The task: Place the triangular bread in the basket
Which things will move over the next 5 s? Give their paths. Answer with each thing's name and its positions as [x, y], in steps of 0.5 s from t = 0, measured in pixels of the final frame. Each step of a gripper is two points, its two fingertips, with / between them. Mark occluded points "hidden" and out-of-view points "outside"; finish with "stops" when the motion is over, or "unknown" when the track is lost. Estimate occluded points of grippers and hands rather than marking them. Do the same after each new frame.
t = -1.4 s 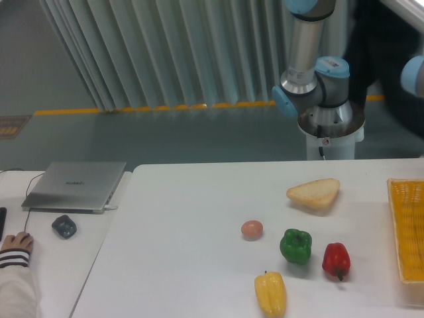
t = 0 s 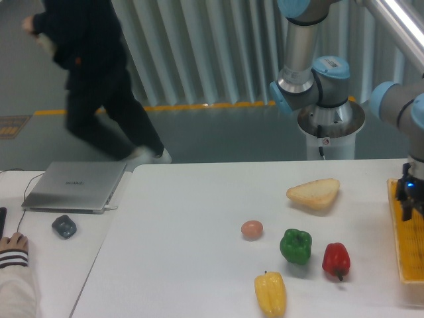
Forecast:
triangular bread: [315, 194] [315, 194] [315, 194] [317, 195] [318, 195] [327, 196] [340, 194] [359, 195] [398, 216] [415, 220] hidden
gripper: outside/[414, 219] [384, 239]/[358, 216] [345, 220]/[326, 195] [330, 216]/[312, 192] [326, 215]/[311, 192] [323, 205]/[322, 203] [329, 199]/[328, 198] [360, 196]/[360, 195] [403, 216]/[402, 215] outside outside

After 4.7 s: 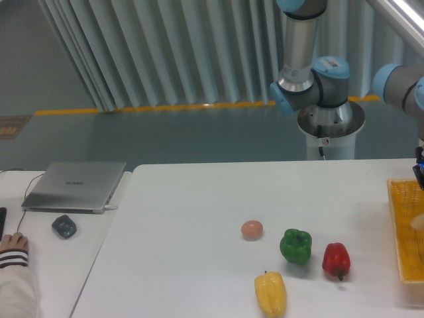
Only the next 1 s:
gripper: outside outside outside/[405, 201]

